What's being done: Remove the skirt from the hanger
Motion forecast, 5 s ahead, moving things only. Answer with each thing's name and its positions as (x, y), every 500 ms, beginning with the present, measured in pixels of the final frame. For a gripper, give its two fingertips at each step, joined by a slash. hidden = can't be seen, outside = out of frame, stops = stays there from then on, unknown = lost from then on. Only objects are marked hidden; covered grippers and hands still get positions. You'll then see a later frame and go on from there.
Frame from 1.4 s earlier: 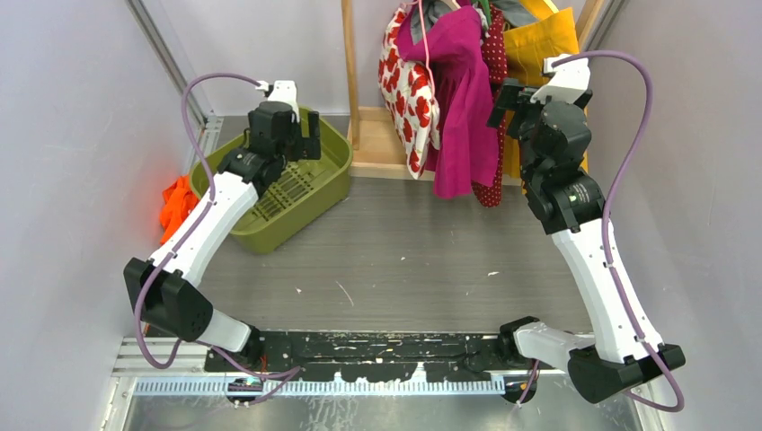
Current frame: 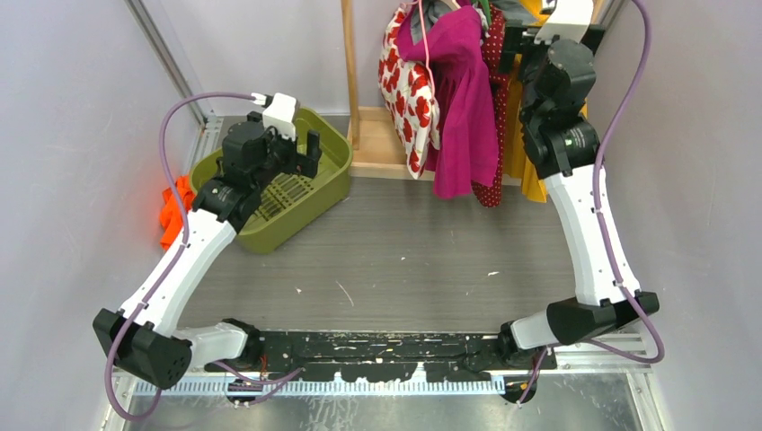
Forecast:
yellow pleated skirt: (542, 101) (541, 103) (540, 104) (538, 105) (530, 105) (534, 103) (527, 102) (525, 102) (520, 102) (521, 99) (540, 94)
pale yellow hanger: (536, 7) (535, 7) (534, 7) (532, 7) (528, 7) (524, 7) (523, 7) (523, 7) (522, 7) (520, 3) hidden
robot's left gripper: (283, 138)/(321, 150) (286, 143)/(323, 155) (288, 149)/(324, 162) stops
robot's right gripper: (520, 40)/(571, 44) (538, 11)/(590, 11) (535, 23)/(582, 20) (519, 27)/(563, 20) (497, 38)/(535, 29) (511, 24)/(550, 20) (528, 23)/(537, 22) (522, 27)/(529, 27) (523, 25)/(530, 25) (530, 10)/(537, 10) outside

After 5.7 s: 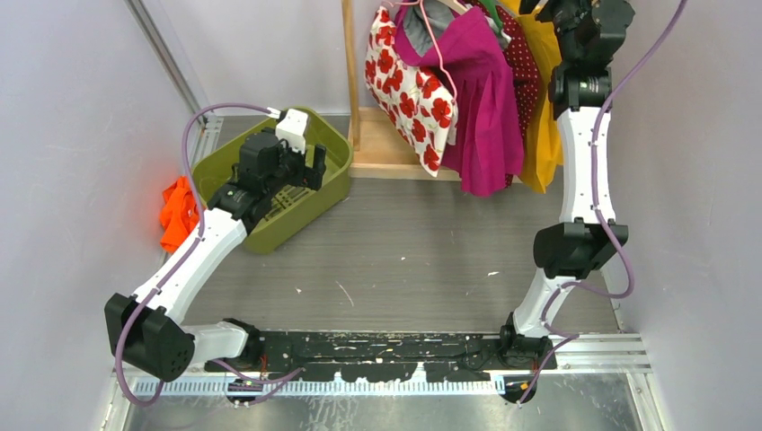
yellow pleated skirt: (541, 93) (539, 90) (528, 89) (524, 87) (519, 90) (515, 94) (515, 97) (519, 103) (523, 127) (536, 148) (558, 124)
pale yellow hanger: hidden hidden (510, 2) (506, 5) (506, 5) (507, 6) (512, 7) (521, 11) (533, 33) (556, 55) (588, 35)
robot's right gripper: outside outside (507, 9)/(532, 5) (496, 19)/(529, 13) (506, 19)/(519, 16) (505, 25)/(510, 24) (511, 23)/(516, 22) (523, 15)/(529, 15) (531, 56)/(537, 55) (556, 101)/(563, 101) (593, 77)/(602, 76)

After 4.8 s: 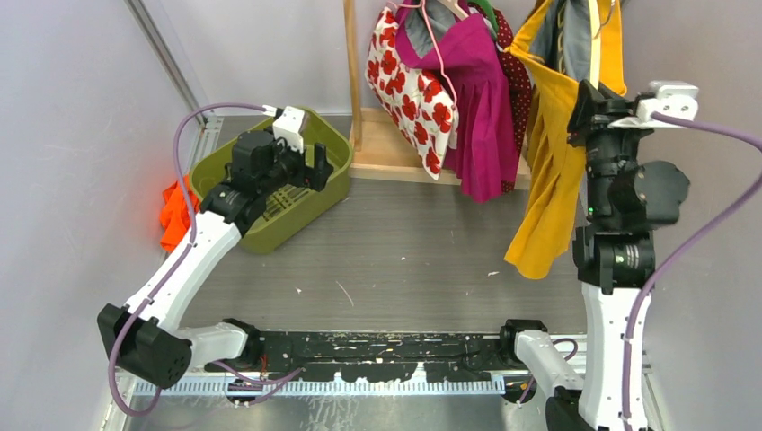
yellow pleated skirt: (564, 121) (519, 134) (402, 160) (414, 188) (415, 205) (418, 199) (417, 209) (417, 207) (417, 205) (418, 203) (422, 196)
pale yellow hanger: (592, 36) (554, 38) (424, 66) (389, 113) (371, 138) (371, 133) (370, 132) (369, 131) (368, 130) (372, 127) (377, 123)
robot's left gripper: (301, 155)/(332, 167) (280, 139)/(315, 151) (248, 106)/(285, 118) (282, 65)/(314, 76) (296, 80)/(327, 91) (300, 99)/(331, 112) (332, 126)/(354, 143) (366, 140)/(387, 168) (352, 148)/(377, 182) (345, 122)/(375, 159) (363, 107)/(390, 143)
robot's right gripper: (586, 80)/(594, 81) (569, 94)/(578, 90) (483, 103)/(486, 100) (436, 142)/(438, 139) (410, 159)/(412, 156) (412, 153)/(415, 149) (408, 154)/(411, 151) (406, 151)/(409, 148) stops

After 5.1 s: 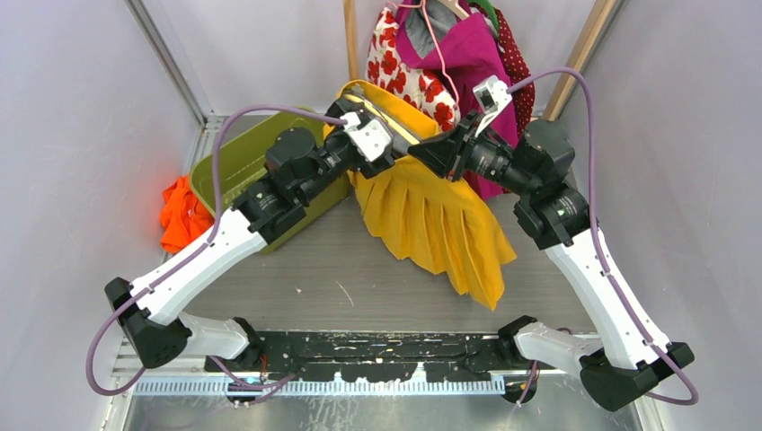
yellow pleated skirt: (424, 193) (419, 204) (426, 204) (427, 194) (411, 172) (396, 172) (391, 172) (387, 171) (385, 172) (382, 173) (373, 175)
pale yellow hanger: (379, 121) (370, 133) (377, 129) (379, 126) (367, 124) (342, 120) (347, 121) (354, 123) (351, 123) (347, 123) (340, 121)
robot's left gripper: (364, 104)/(392, 139) (348, 92)/(380, 128) (374, 92)/(392, 112) (369, 93)/(380, 104) (347, 93)/(358, 102) (302, 79)/(316, 88) (304, 82)/(317, 90) (315, 89)/(327, 97) (316, 89)/(327, 98) (311, 90)/(323, 99) (291, 92)/(304, 101)
robot's right gripper: (409, 148)/(412, 145) (402, 156)/(405, 152) (409, 153)/(412, 150) (412, 151)/(417, 146) (407, 151)/(433, 126) (417, 138)/(448, 112) (419, 134)/(450, 109) (412, 130)/(439, 108) (403, 129)/(425, 112) (411, 119)/(412, 118) (423, 109)/(423, 109)

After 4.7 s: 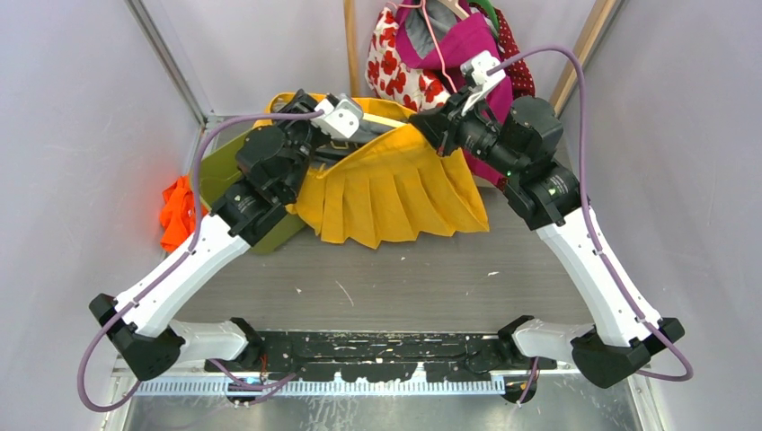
yellow pleated skirt: (381, 174) (367, 176) (354, 178) (352, 179) (346, 181) (337, 187) (333, 191) (329, 192) (324, 194) (305, 163) (295, 158)
pale yellow hanger: (345, 123) (336, 120) (328, 118) (324, 116) (319, 117) (316, 123) (317, 124) (319, 124) (320, 124) (289, 98) (267, 136)
robot's left gripper: (303, 90)/(315, 99) (275, 91)/(288, 99) (252, 96)/(263, 102) (253, 99)/(264, 104) (244, 102)/(255, 106) (242, 112)/(253, 116) (243, 113)/(256, 117) (247, 110)/(260, 114) (242, 110)/(256, 115) (200, 89)/(213, 87) (220, 62)/(221, 62)
robot's right gripper: (413, 116)/(414, 115) (425, 112)/(426, 112) (425, 117)/(426, 116) (421, 123)/(421, 123) (414, 128)/(414, 128) (406, 130)/(406, 130) (411, 139)/(411, 139) (411, 145)/(411, 145) (409, 151)/(409, 151) (421, 149)/(428, 146) (411, 118)/(419, 113)

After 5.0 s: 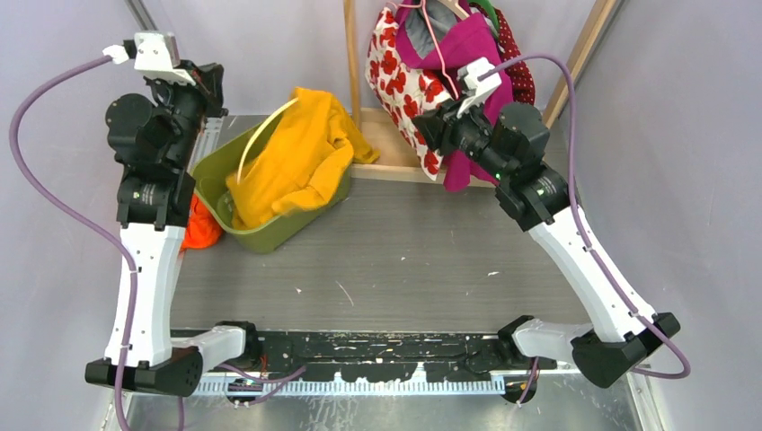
yellow pleated skirt: (295, 158) (295, 159) (295, 160) (295, 160) (295, 160) (296, 154) (294, 147) (283, 123) (282, 104) (302, 131) (317, 181)
pale yellow hanger: (267, 136) (267, 141) (267, 145) (267, 145) (267, 145) (265, 136) (259, 124) (233, 94) (226, 66) (249, 74) (252, 100)
robot's left gripper: (218, 64)/(219, 64) (236, 98)/(239, 99) (244, 140)/(252, 138) (241, 159)/(247, 157) (228, 158)/(246, 155) (234, 160)/(250, 159) (239, 157)/(241, 157) (213, 126)/(214, 126) (219, 111)/(221, 111) (218, 99)/(220, 100) (249, 125)/(251, 127)
robot's right gripper: (414, 119)/(422, 115) (395, 134)/(407, 126) (389, 158)/(400, 151) (389, 162)/(399, 155) (386, 164)/(396, 157) (386, 164)/(395, 158) (387, 170)/(396, 164) (381, 168)/(389, 163) (342, 161)/(350, 155) (335, 147)/(346, 136) (372, 183)/(380, 170)

